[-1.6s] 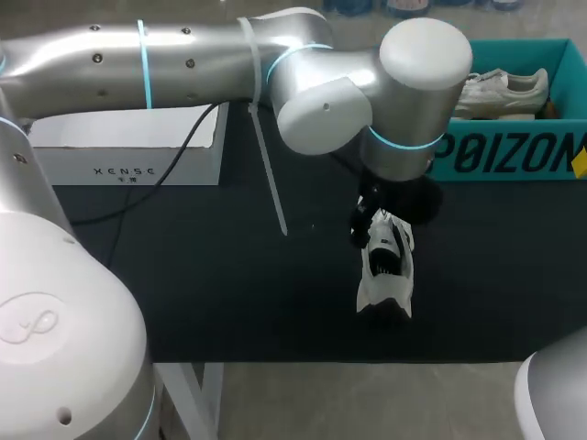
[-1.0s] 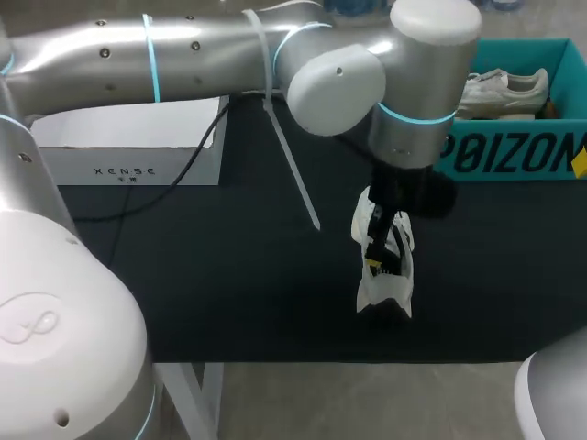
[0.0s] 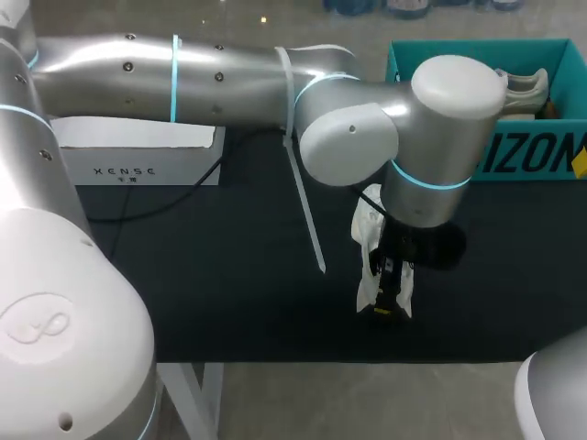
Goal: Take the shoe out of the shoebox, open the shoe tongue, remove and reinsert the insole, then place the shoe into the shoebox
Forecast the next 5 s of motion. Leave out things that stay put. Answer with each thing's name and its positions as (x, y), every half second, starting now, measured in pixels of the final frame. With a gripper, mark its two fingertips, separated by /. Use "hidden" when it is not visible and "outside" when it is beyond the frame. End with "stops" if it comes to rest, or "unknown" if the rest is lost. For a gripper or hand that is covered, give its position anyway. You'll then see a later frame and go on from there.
white sneaker with black markings: (382, 250) (381, 250) (379, 249) (375, 246) (341, 213) (306, 189) (298, 178) (289, 168) (254, 154) (179, 135) (125, 109)
left gripper: (381, 313)/(389, 264) (382, 310)/(388, 276) (384, 306)/(387, 287) (382, 301)/(383, 292) (336, 266)/(339, 258) (276, 247)/(282, 239) (260, 230)/(266, 224) (244, 214)/(250, 208) (200, 192)/(207, 187) (116, 162)/(123, 158) (51, 132)/(59, 128)

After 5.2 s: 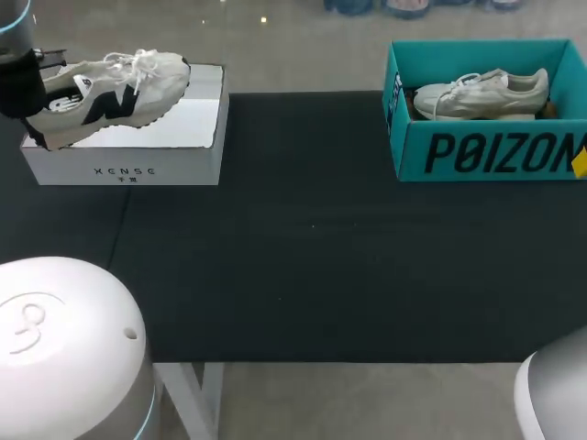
white sneaker with black markings: (108, 97) (103, 95) (109, 102) (116, 109) (123, 104) (126, 103) (128, 115) (130, 128) (130, 135) (130, 143) (130, 145)
left gripper: (30, 120)/(39, 116) (32, 113)/(40, 110) (33, 101)/(42, 100) (35, 90)/(43, 90) (39, 87)/(47, 87) (42, 92)/(50, 91) (46, 105)/(54, 103) (46, 116)/(60, 115) (43, 126)/(66, 124) (40, 135)/(72, 134) (54, 115)/(104, 112)

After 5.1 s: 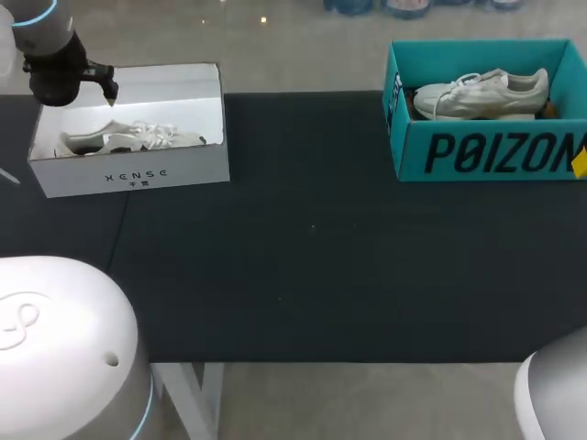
left gripper: (58, 110)/(112, 106) (94, 98)/(152, 97) stops
right gripper: (577, 178)/(585, 178) (577, 178)/(585, 178) (583, 167)/(585, 167) (574, 147)/(585, 147) (558, 126)/(585, 126) (544, 106)/(585, 105) (533, 98)/(580, 97) (523, 93)/(570, 91) (520, 90)/(567, 88) (522, 88)/(567, 86) (525, 86)/(566, 85)

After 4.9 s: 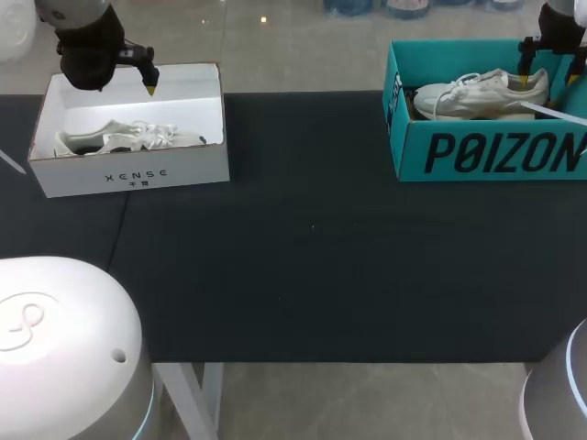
white sneaker with loose lace: (482, 99) (482, 99) (481, 96) (487, 80) (496, 53) (498, 46) (478, 77) (442, 137) (401, 181) (373, 210) (363, 228)
right gripper: (524, 86)/(568, 85) (528, 85)/(561, 85) (537, 87)/(550, 87) (548, 71)/(559, 71) (561, 40)/(572, 43) (568, 29)/(579, 32) (553, 59)/(566, 63) (520, 121)/(534, 124) (478, 168)/(491, 169) (449, 198)/(461, 199) (435, 215)/(447, 217)

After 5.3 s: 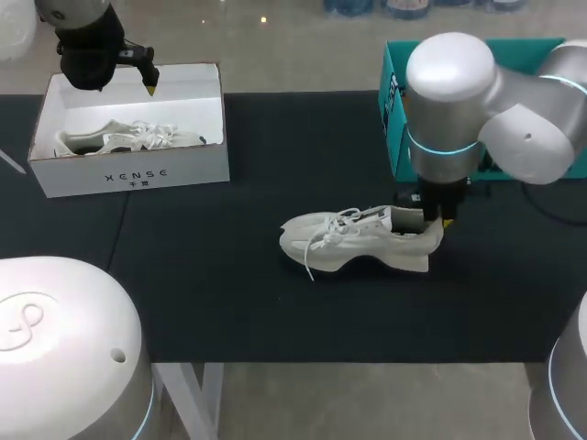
right gripper: (432, 225)/(444, 227) (422, 222)/(451, 221) (424, 218)/(468, 208) (437, 217)/(484, 195) (448, 227)/(485, 196) (470, 243)/(482, 199) (481, 252)/(473, 203) (487, 255)/(474, 208) (495, 257)/(481, 213) (503, 258)/(489, 217) (482, 264)/(472, 222)

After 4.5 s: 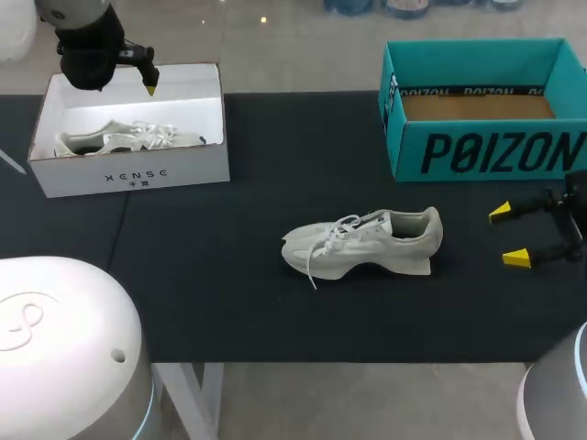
left gripper: (94, 97)/(151, 96) (94, 97)/(151, 96) (94, 97)/(151, 96) (94, 97)/(151, 96) (94, 97)/(151, 96) (94, 97)/(151, 96) (94, 97)/(151, 96) (94, 97)/(151, 96) (105, 96)/(162, 98) (128, 101)/(185, 104) (160, 127)/(216, 121)
right gripper: (503, 258)/(489, 217) (482, 264)/(472, 222) (465, 268)/(457, 225) (461, 261)/(455, 220) (454, 258)/(449, 217) (437, 264)/(435, 220) (424, 266)/(423, 224) (420, 266)/(420, 229) stops

